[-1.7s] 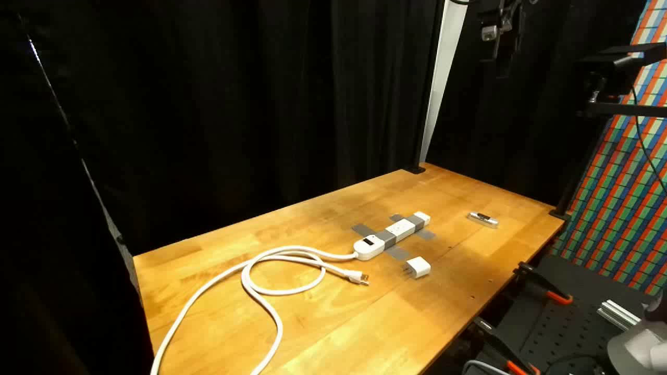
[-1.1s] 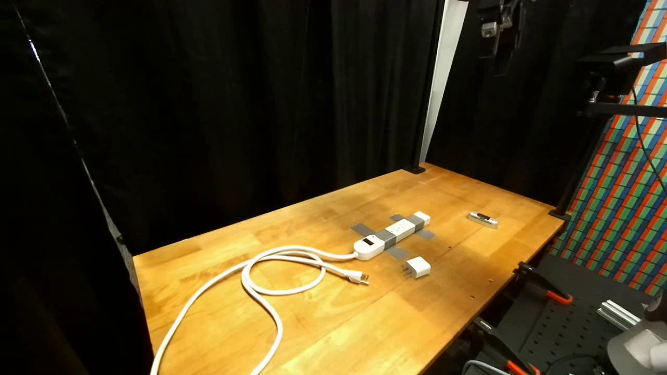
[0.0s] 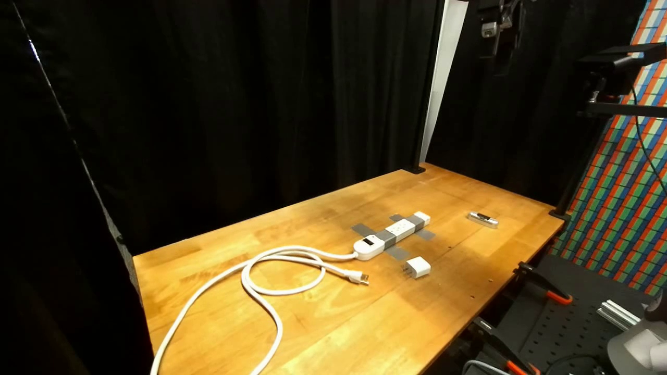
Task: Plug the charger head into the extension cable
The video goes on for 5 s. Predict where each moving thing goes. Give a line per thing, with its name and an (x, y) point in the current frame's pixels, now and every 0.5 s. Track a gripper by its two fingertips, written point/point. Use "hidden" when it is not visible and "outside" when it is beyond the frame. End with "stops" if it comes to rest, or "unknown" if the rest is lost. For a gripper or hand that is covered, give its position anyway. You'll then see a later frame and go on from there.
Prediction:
gripper: (500, 74)/(487, 59) (500, 75)/(488, 60) (479, 62)/(465, 48) (467, 44)/(451, 29) (466, 94)/(472, 85) (457, 174)/(477, 173) (471, 227)/(499, 222) (466, 226)/(494, 223) (433, 237)/(456, 242) (418, 245)/(442, 256) (411, 261)/(436, 280)

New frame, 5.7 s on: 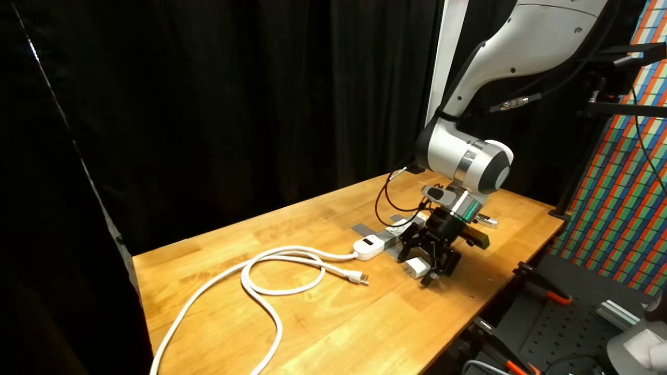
gripper: (400, 264)/(424, 285) (402, 264)/(422, 282) (406, 270)/(420, 281) (402, 271)/(427, 288) (403, 269)/(427, 288) (410, 265)/(430, 285) (418, 254)/(439, 274) (417, 236)/(441, 255) (419, 247)/(448, 265) (409, 254)/(435, 272) (401, 254)/(423, 272)

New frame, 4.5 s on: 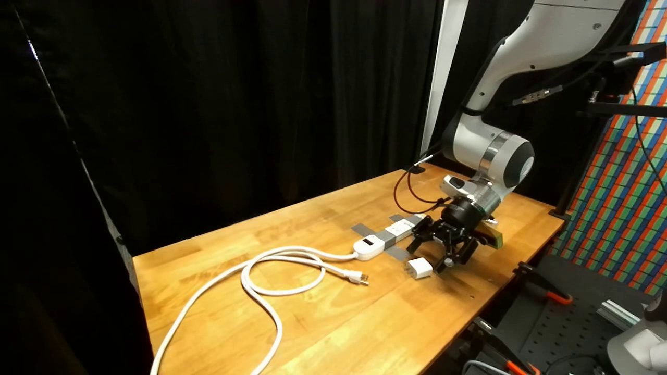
white charger head: (420, 268) (420, 268) (418, 266) (414, 260) (414, 257) (416, 259) (418, 260) (432, 259) (444, 259) stops
gripper: (411, 254)/(437, 272) (401, 254)/(423, 272) (402, 256)/(421, 273) (402, 257)/(412, 267) (404, 257)/(415, 267) (412, 259)/(423, 270) (414, 259)/(424, 271) (432, 257)/(441, 268) (438, 243)/(448, 253) (423, 236)/(433, 246) (430, 247)/(448, 264)

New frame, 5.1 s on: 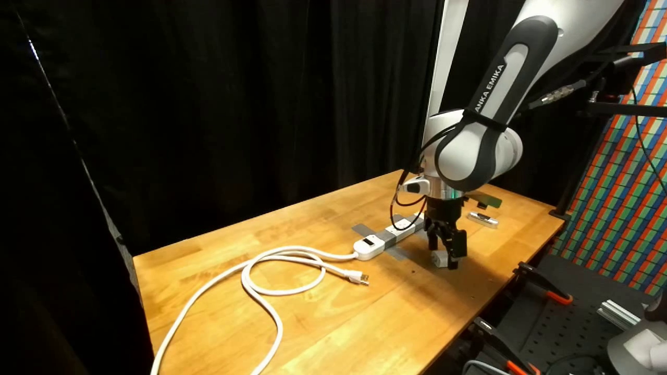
white charger head: (444, 258) (444, 259) (445, 253) (430, 243) (397, 223) (370, 216) (351, 215) (346, 221) stops
gripper: (432, 250)/(451, 268) (436, 259)/(446, 275) (438, 263)/(439, 265) (429, 258)/(430, 260) (393, 234)/(393, 236) (362, 218)/(362, 220) (345, 222)/(345, 226) (344, 220)/(345, 236) (349, 222)/(357, 238) (355, 217)/(365, 230) (353, 220)/(363, 234)

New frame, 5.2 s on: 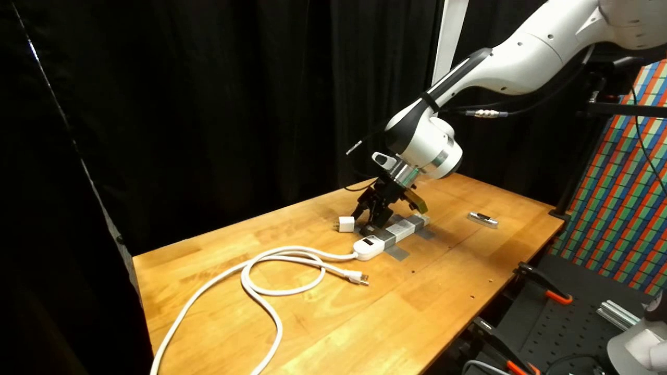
white charger head: (347, 224) (347, 224) (347, 224) (347, 224) (346, 224) (346, 224) (347, 224) (350, 223) (355, 221) (368, 215) (385, 205)
gripper: (353, 219)/(361, 235) (351, 219)/(359, 236) (346, 219)/(352, 238) (342, 219)/(343, 235) (338, 226)/(337, 232) (338, 225)/(338, 233) (345, 221)/(345, 238) (342, 227)/(342, 234) (346, 227)/(347, 233) (364, 214)/(365, 220) (387, 206)/(387, 212)

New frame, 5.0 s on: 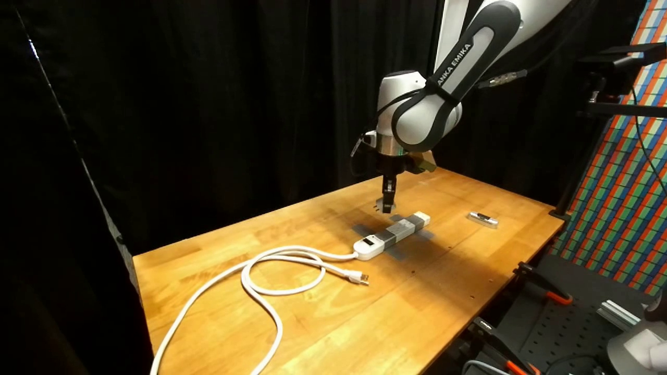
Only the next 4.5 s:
white charger head: (385, 205) (410, 212) (401, 211) (393, 209) (398, 210) (396, 212) stops
gripper: (387, 206)/(387, 212) (417, 213)/(415, 219) (408, 217)/(403, 220) (392, 214)/(384, 216) (410, 218)/(402, 220) (403, 219)/(395, 221) (405, 221)/(396, 223) stops

